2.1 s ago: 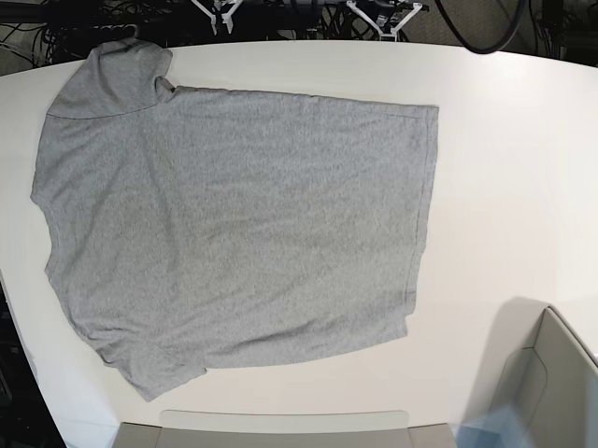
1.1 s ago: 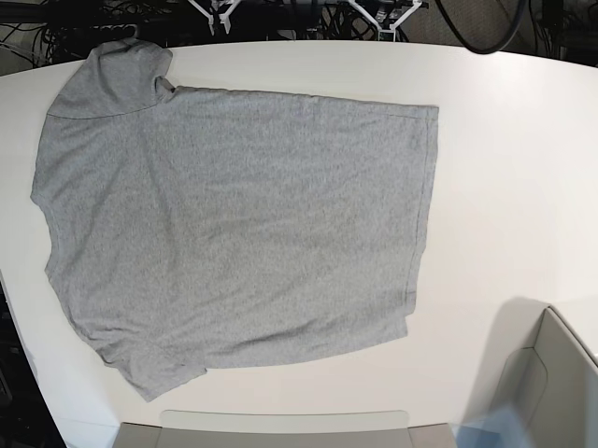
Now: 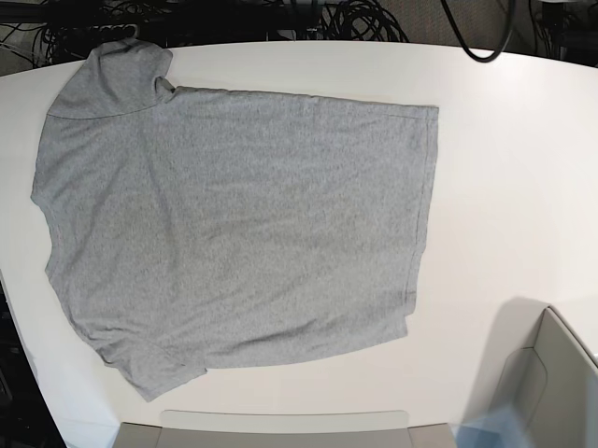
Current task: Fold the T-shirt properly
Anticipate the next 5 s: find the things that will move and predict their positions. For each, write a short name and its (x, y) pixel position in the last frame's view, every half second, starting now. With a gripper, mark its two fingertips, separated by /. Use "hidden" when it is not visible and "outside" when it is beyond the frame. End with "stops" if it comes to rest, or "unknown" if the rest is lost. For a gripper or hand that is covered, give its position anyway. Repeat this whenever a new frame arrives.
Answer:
robot's left gripper: outside outside (512, 87)/(511, 88) (493, 144)/(492, 144) (470, 146)/(463, 146) (469, 149)/(462, 149) (468, 149)/(461, 148) (451, 126)/(436, 127) (440, 110)/(428, 113) (415, 113)/(405, 117) (434, 107)/(433, 108)
robot's right gripper: outside outside (105, 88)/(105, 88) (78, 123)/(78, 123) (58, 89)/(37, 91) (73, 78)/(59, 75) (81, 90)/(69, 87) (112, 99)/(100, 97) (104, 95)/(92, 93) (104, 93)/(92, 91) (102, 81)/(100, 81)

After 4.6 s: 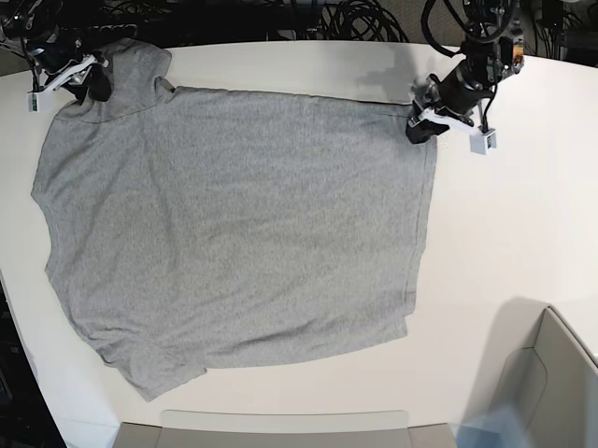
grey T-shirt: (224, 220) (234, 212) (245, 203) (252, 216) (255, 234) (255, 241) (255, 245) (254, 248) stops
robot's left gripper: (410, 110)/(401, 115) (442, 101)/(441, 102) (452, 106)/(451, 107) (460, 147)/(459, 147) (464, 175)/(462, 176) (463, 197)/(463, 198) (458, 217)/(457, 217) (457, 212)/(450, 218) (455, 200)/(446, 205) (455, 173)/(444, 179) (442, 169)/(431, 174)
robot's right gripper: (107, 93)/(95, 91) (100, 73)/(99, 74) (79, 91)/(77, 91) (78, 136)/(76, 136) (82, 178)/(80, 178) (89, 221)/(87, 221) (110, 227)/(108, 228) (106, 228)/(94, 231) (70, 201)/(52, 204) (77, 156)/(60, 158) (80, 159)/(63, 160)

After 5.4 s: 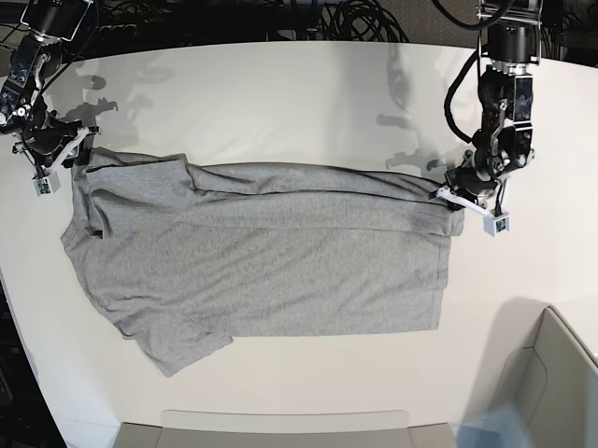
grey T-shirt: (253, 251) (266, 244) (299, 228) (316, 196) (311, 189) (306, 183) (304, 180) (308, 178) (318, 173) stops
robot's left gripper: (435, 171)/(433, 171) (463, 149)/(461, 150) (500, 118)/(498, 118) (517, 93)/(516, 94) (514, 87)/(504, 88) (538, 98)/(528, 99) (511, 140)/(501, 141) (498, 141)/(487, 142) (499, 150)/(489, 152) (500, 150)/(489, 152) (501, 161)/(490, 162)
robot's right gripper: (83, 161)/(76, 162) (80, 153)/(77, 153) (116, 129)/(113, 130) (123, 97)/(120, 98) (103, 95)/(90, 101) (87, 107)/(72, 111) (101, 219)/(87, 225) (146, 233)/(135, 237) (159, 167)/(146, 173) (147, 280)/(134, 282) (191, 264)/(180, 266)

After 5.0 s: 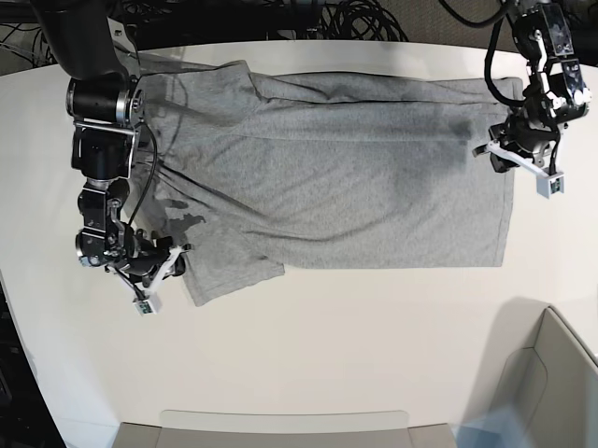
grey T-shirt: (318, 172) (321, 172) (321, 172) (321, 172) (321, 172) (320, 174) (318, 167) (315, 152) (313, 142) (308, 134) (300, 128)
robot's left gripper: (501, 158)/(490, 160) (499, 235)/(486, 238) (503, 247)/(490, 251) (495, 238)/(482, 240) (489, 247)/(487, 247) (486, 248)/(484, 248) (504, 229)/(502, 229) (504, 193)/(502, 193) (514, 166)/(513, 166) (512, 145)/(510, 145) (518, 128)/(516, 128)
robot's right gripper: (185, 264)/(174, 266) (210, 264)/(199, 266) (207, 260)/(196, 263) (202, 259)/(191, 262) (194, 268)/(193, 268) (182, 297)/(182, 297) (178, 272)/(178, 272) (153, 243)/(153, 243) (149, 208)/(148, 209) (135, 184)/(135, 185) (123, 155)/(123, 155)

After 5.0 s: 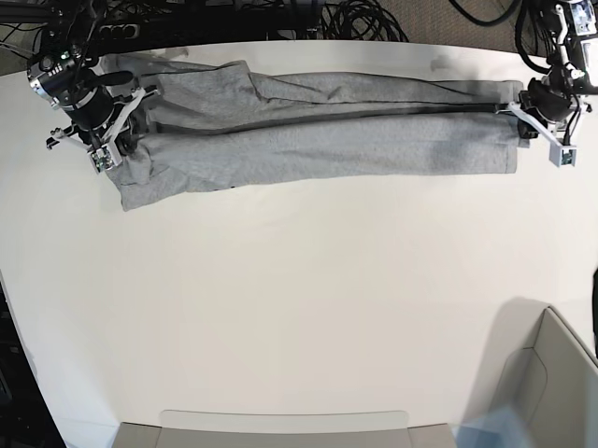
grey T-shirt: (300, 128) (300, 128) (300, 128) (313, 132) (325, 136) (328, 139) (315, 138) (303, 138) (295, 138) stops
robot's left gripper: (517, 128)/(515, 128) (520, 122)/(505, 121) (526, 117)/(510, 117) (501, 116)/(487, 116) (505, 136)/(503, 136) (537, 156)/(535, 156) (508, 154)/(505, 153) (413, 139)/(410, 138) (373, 146)/(370, 145) (368, 146)/(354, 143) (367, 146)/(356, 143)
robot's right gripper: (124, 152)/(123, 153) (132, 135)/(118, 141) (142, 129)/(121, 141) (132, 129)/(112, 141) (132, 133)/(112, 145) (143, 130)/(122, 142) (146, 131)/(125, 142) (147, 132)/(125, 144) (147, 133)/(125, 144) (146, 135)/(125, 146) (147, 121)/(130, 124)

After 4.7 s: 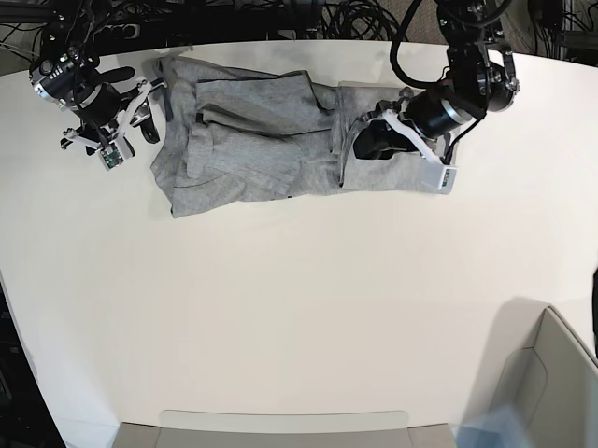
grey T-shirt: (292, 138) (292, 138) (296, 138) (281, 147) (265, 156) (246, 161) (258, 164) (291, 162) (303, 161) (305, 153) (305, 153)
robot's left gripper: (365, 148)/(354, 145) (371, 146)/(360, 143) (370, 144)/(359, 141) (370, 143)/(359, 141) (369, 134)/(358, 132) (375, 129)/(364, 126) (432, 124)/(421, 122) (447, 120)/(436, 119) (447, 120)/(436, 119) (446, 120)/(435, 119) (401, 147)/(390, 145)
robot's right gripper: (152, 142)/(130, 152) (148, 121)/(133, 122) (200, 136)/(186, 139) (230, 150)/(216, 154) (206, 171)/(202, 172) (137, 187)/(134, 189) (231, 191)/(227, 194) (301, 171)/(299, 175) (353, 156)/(339, 177) (269, 206)/(255, 217) (224, 162)/(218, 167)

